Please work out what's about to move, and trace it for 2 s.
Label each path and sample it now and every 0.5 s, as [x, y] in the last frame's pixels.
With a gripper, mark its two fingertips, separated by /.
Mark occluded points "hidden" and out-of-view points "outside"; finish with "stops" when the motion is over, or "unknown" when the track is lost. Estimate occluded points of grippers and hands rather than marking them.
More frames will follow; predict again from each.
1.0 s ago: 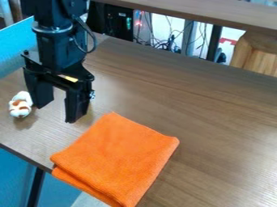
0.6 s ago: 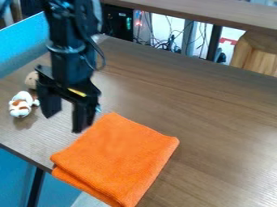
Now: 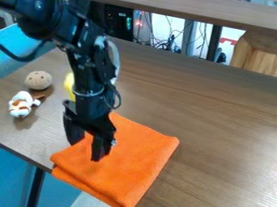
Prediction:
folded orange cloth: [115, 158] [117, 158] [139, 141] [170, 113] [176, 106]
black robot gripper: [77, 142]/[97, 160] [84, 153]/[104, 169] [109, 134]/[130, 148] [143, 110]/[166, 120] [145, 88]/[171, 97]

